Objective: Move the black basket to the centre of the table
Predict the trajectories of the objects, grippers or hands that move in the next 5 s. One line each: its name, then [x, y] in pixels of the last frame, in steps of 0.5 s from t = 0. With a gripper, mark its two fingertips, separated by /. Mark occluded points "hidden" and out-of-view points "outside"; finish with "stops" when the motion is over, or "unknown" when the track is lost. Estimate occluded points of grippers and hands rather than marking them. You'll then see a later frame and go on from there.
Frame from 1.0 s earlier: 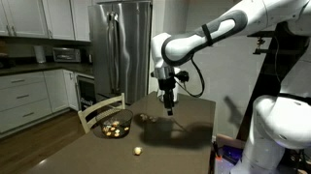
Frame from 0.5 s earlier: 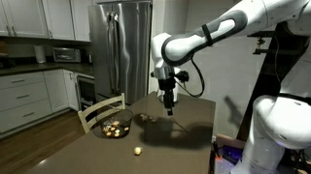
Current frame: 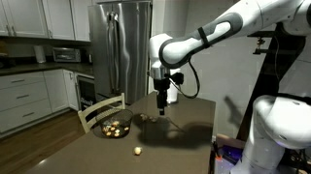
black wire basket: [115, 123] [115, 123] [115, 123] [115, 123] [115, 123] [115, 123] [118, 124] [126, 127] [138, 130] [150, 132] [155, 132]
gripper: [166, 107]/[164, 115] [148, 105]/[143, 113] [132, 101]/[125, 108] [129, 108]/[122, 113] [129, 114]/[124, 118] [126, 115]/[125, 115] [128, 115]/[127, 116] [136, 118]/[136, 118] [148, 120]/[147, 120] [160, 122]/[160, 123] [166, 123]/[165, 125]

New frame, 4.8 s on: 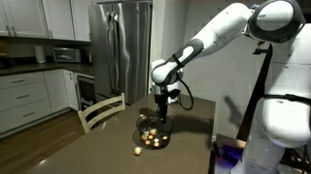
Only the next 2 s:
gripper: [165, 123]/[164, 124] [166, 121]/[163, 126] [161, 116]/[157, 123] [155, 111]/[150, 120] [166, 107]/[161, 114]

